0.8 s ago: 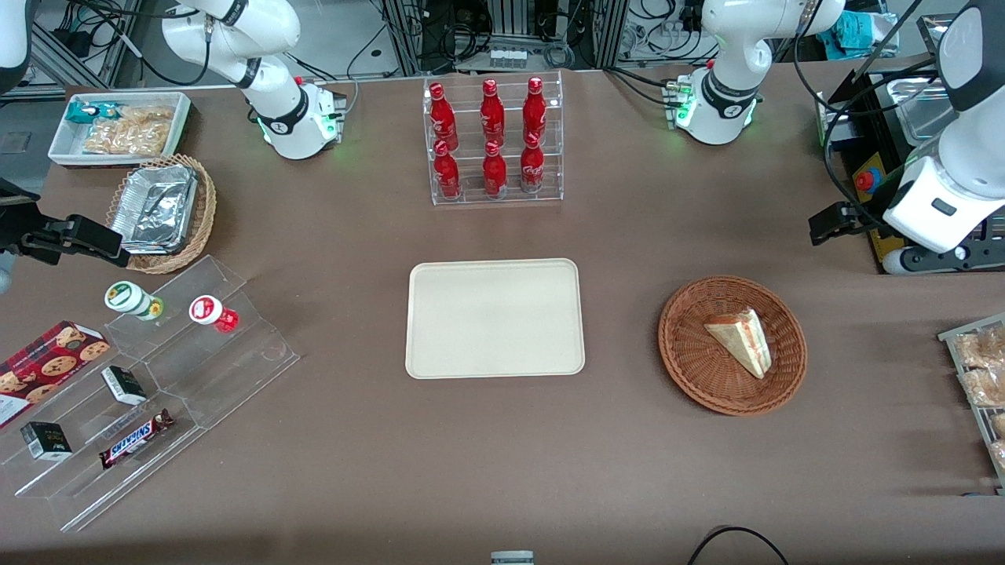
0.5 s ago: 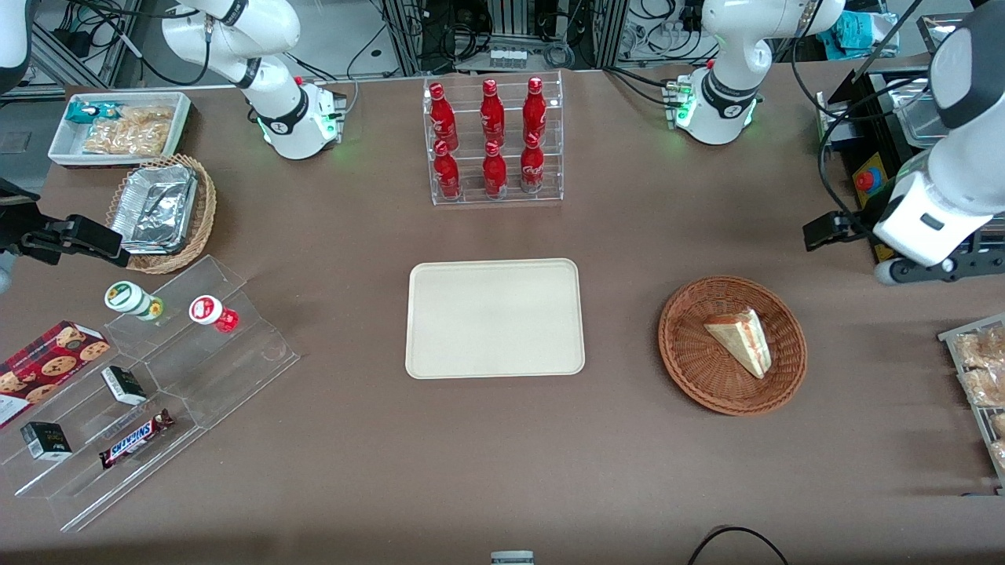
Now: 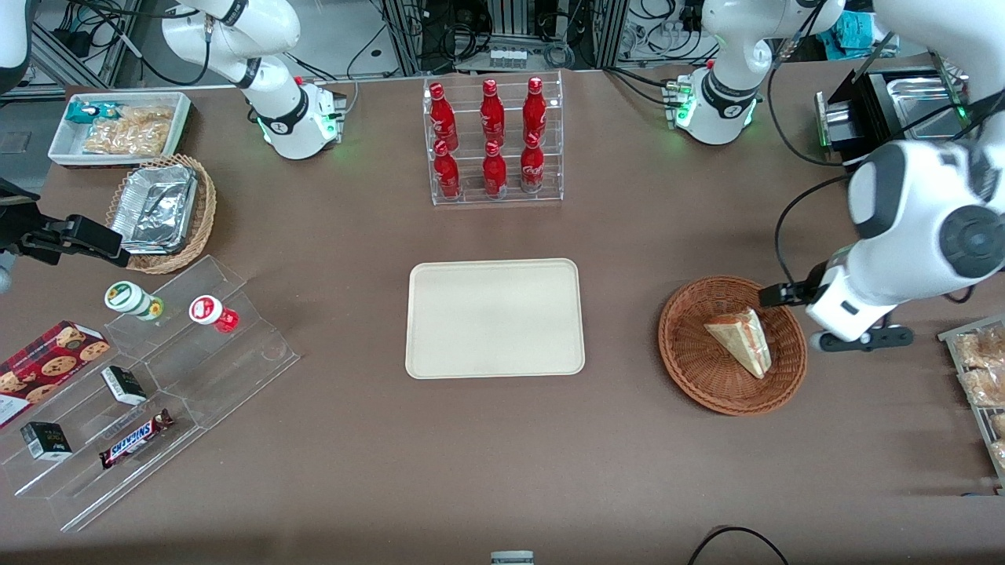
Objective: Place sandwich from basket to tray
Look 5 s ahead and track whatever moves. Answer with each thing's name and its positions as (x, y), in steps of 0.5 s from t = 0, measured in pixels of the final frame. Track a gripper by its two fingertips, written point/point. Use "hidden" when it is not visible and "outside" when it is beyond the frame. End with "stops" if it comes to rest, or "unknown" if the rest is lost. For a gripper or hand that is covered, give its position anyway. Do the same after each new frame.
triangular sandwich: (741, 341) (741, 341) (741, 341) (741, 341) (739, 340) (687, 340) (590, 334) (531, 327) (505, 322) stops
gripper: (765, 303)/(816, 299) (743, 330)/(781, 310) (740, 344)/(761, 310) (731, 345)/(750, 315) (742, 343)/(750, 332) (688, 321)/(695, 318) (589, 319)/(596, 318) (509, 304)/(515, 303) (493, 302)/(499, 301) (498, 307)/(505, 306) (479, 313)/(511, 307)

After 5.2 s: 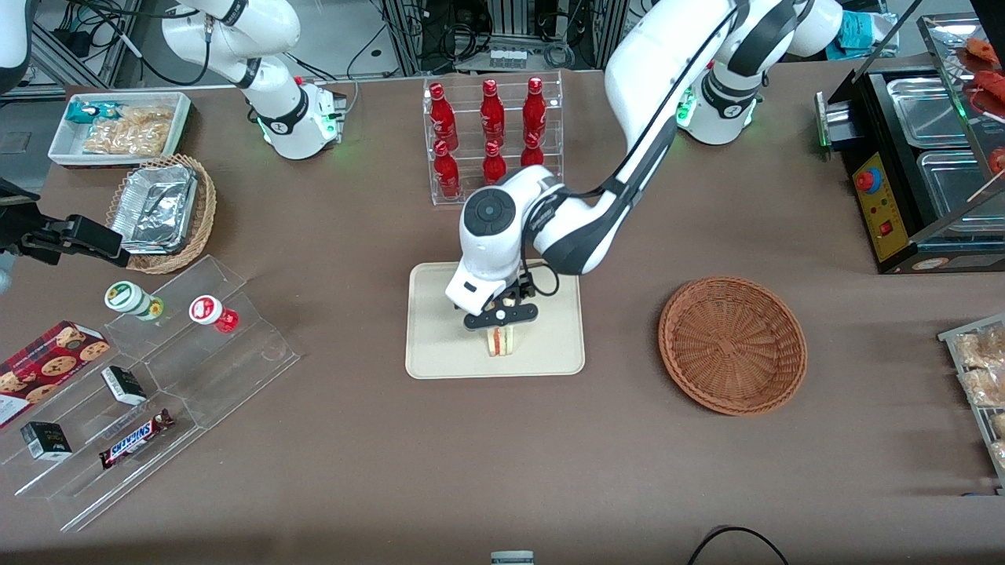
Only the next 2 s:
gripper: (474, 310)/(515, 303) (544, 308)/(591, 288) (648, 306)/(696, 286) (735, 266)/(790, 254) (791, 223)/(852, 221)

